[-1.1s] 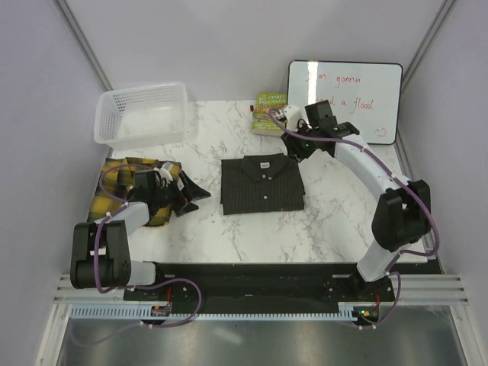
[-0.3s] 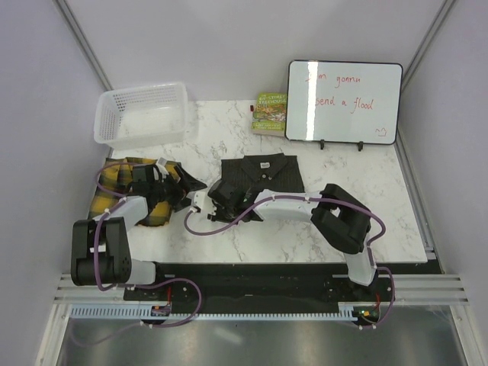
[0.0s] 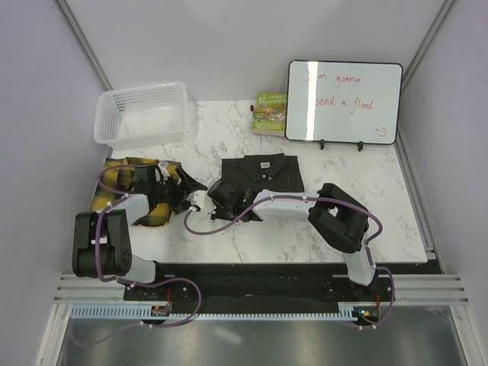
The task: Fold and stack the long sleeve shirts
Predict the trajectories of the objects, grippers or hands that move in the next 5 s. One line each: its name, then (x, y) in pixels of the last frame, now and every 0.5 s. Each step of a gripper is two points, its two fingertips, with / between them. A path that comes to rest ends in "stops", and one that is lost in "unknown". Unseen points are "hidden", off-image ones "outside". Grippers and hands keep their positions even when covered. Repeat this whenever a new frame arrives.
dark pinstriped folded shirt: (262, 185) (262, 185) (261, 186) (255, 193) (230, 198) (195, 199) (176, 189) (158, 179) (150, 180) (144, 183) (143, 186)
robot's left gripper: (195, 203)/(206, 188) (208, 200)/(219, 186) (226, 197)/(236, 182) (230, 195)/(233, 190) (217, 189)/(217, 189) (178, 183)/(178, 183) (158, 170)/(158, 170) (146, 164)/(146, 164) (140, 162)/(140, 162) (124, 168)/(124, 168) (115, 174)/(115, 174)
robot's right gripper: (228, 210)/(228, 210) (228, 205)/(228, 205) (229, 206)/(229, 206) (222, 206)/(222, 206) (227, 207)/(235, 183) (240, 198)/(250, 175) (240, 198)/(251, 175) (240, 198)/(251, 175) (241, 198)/(251, 176) (242, 200)/(252, 177) (243, 202)/(253, 180)

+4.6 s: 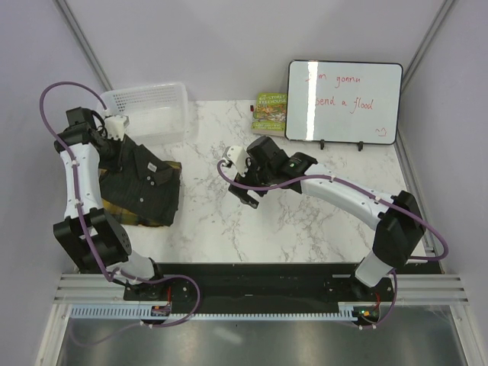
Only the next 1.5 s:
robot's left gripper: (122, 169)/(122, 169) (107, 175)/(118, 176) (97, 151)/(123, 157) (198, 142)/(218, 156)
robot's right gripper: (243, 200)/(253, 178) (243, 203)/(253, 180) (253, 191)/(265, 171) (309, 168)/(330, 160)

